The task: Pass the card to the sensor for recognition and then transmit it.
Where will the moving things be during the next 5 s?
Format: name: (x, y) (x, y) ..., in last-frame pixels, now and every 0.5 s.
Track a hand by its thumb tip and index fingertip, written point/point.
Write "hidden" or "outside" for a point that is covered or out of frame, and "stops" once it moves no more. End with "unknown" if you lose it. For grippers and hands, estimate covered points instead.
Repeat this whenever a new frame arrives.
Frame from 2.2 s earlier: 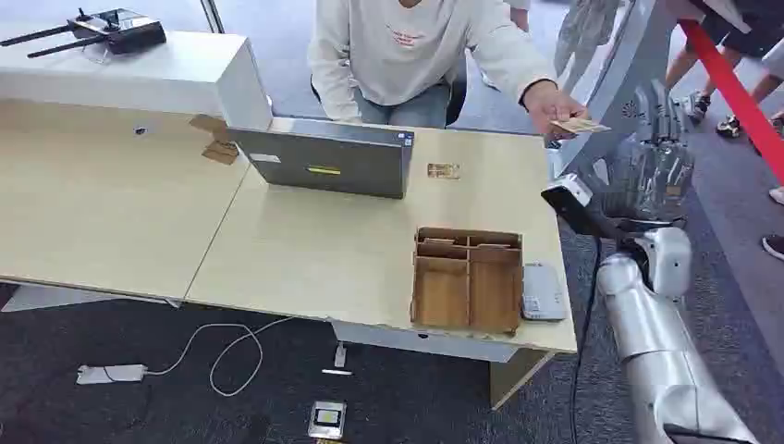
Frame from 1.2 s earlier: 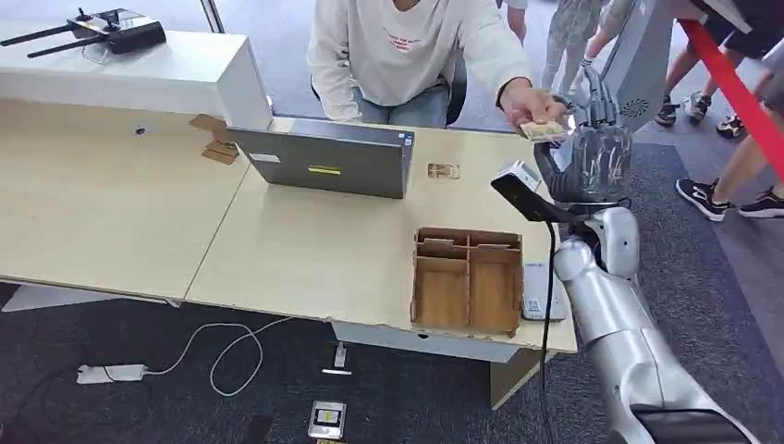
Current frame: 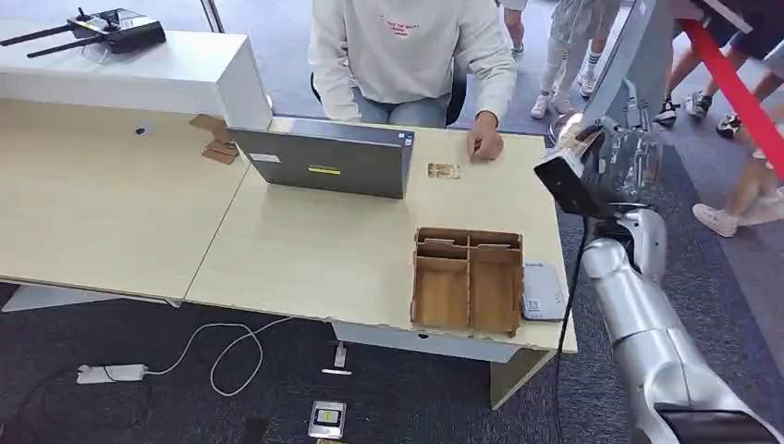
beige printed card: (576, 139) (624, 170) hidden hidden hidden hidden hidden (560, 293) (560, 297) hidden hidden
robot hand (right): (583, 147)/(578, 135) (629, 174)/(624, 164) (623, 198)/(619, 188) (593, 217)/(589, 206) (569, 242)/(564, 231) (566, 259)/(563, 248) (569, 272)/(566, 261) (572, 282)/(571, 272) (573, 286)/(571, 276) (577, 258)/(573, 248) (586, 219)/(581, 209)

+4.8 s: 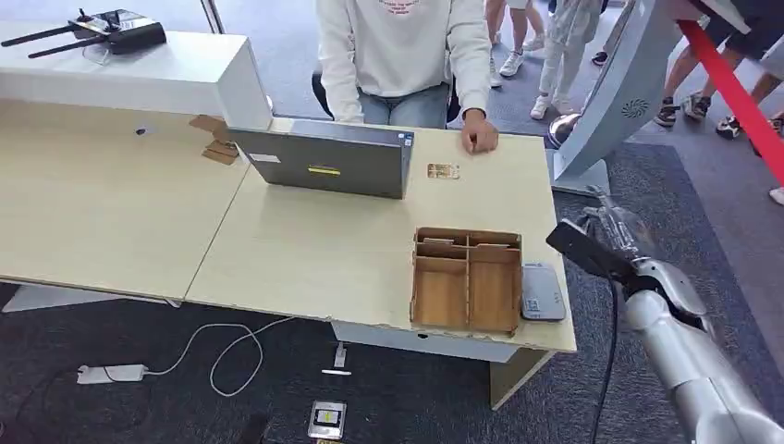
beige printed card: hidden hidden (511, 155) (497, 156) (483, 157) (468, 158) (454, 158) stops
human hand (left): (467, 150)/(474, 152) (479, 136)/(486, 151) (483, 137)/(516, 142) (477, 144)/(499, 148) (472, 151)/(481, 153) (462, 149)/(471, 151) (453, 146)/(460, 148) stops
robot hand (right): (583, 234)/(578, 224) (589, 196)/(586, 186) (517, 158)/(513, 148) (506, 166)/(499, 139) (495, 173)/(484, 129) (525, 167)/(538, 110) (555, 161)/(592, 92) (563, 179)/(605, 112) (565, 202)/(608, 142) (569, 221)/(604, 162) (572, 240)/(601, 181)

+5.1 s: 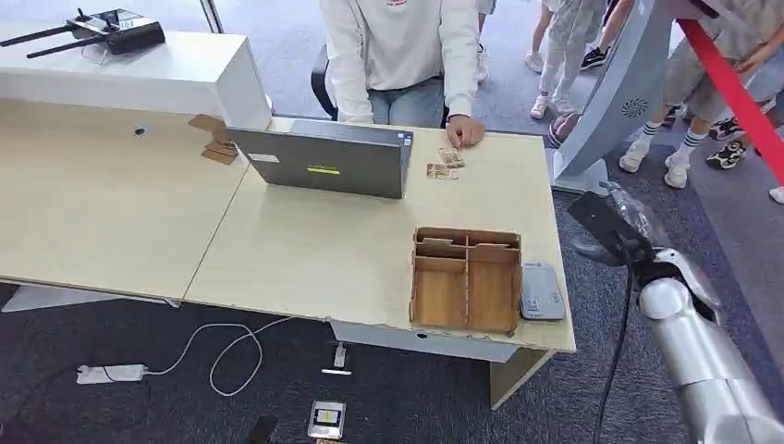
robot hand (right): (573, 244)/(600, 185) (551, 240)/(576, 175) (530, 241)/(551, 172) (514, 250)/(528, 178) (499, 253)/(507, 182) (496, 255)/(497, 191) (497, 258)/(499, 194) (491, 267)/(497, 200) (475, 279)/(481, 214) (459, 291)/(464, 228) (472, 274)/(475, 209)

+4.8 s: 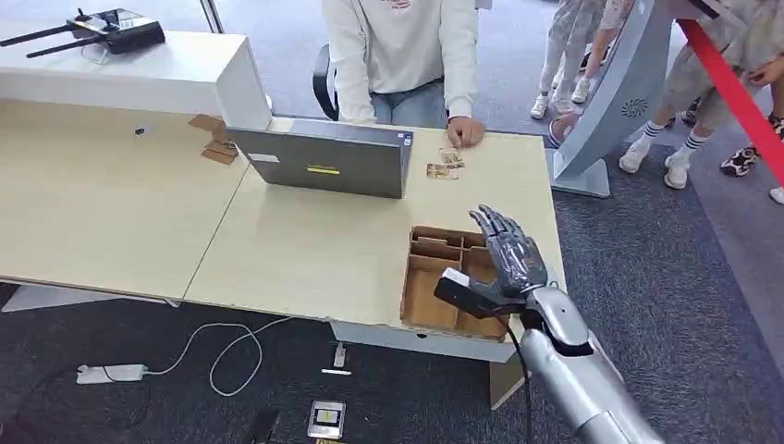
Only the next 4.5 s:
pale thin card: (486, 251) (486, 251) (486, 251) (486, 251) (486, 251) hidden (491, 235) (503, 197) (478, 186) (443, 170)
human hand (left): (456, 146)/(463, 147) (456, 146)/(463, 147) (456, 146)/(463, 147) (456, 146)/(463, 147) (456, 146)/(463, 147) (456, 146)/(463, 147) (456, 146)/(463, 147) (461, 125)/(469, 136) (469, 170)/(483, 178) (441, 168)/(452, 179)
robot hand (right): (468, 278)/(470, 213) (478, 268)/(482, 203) (481, 263)/(483, 204) (480, 263)/(477, 213) (479, 262)/(475, 224) (480, 259)/(476, 240) (492, 231)/(490, 213) (513, 190)/(508, 179) (485, 178)/(480, 166) (450, 161)/(443, 147)

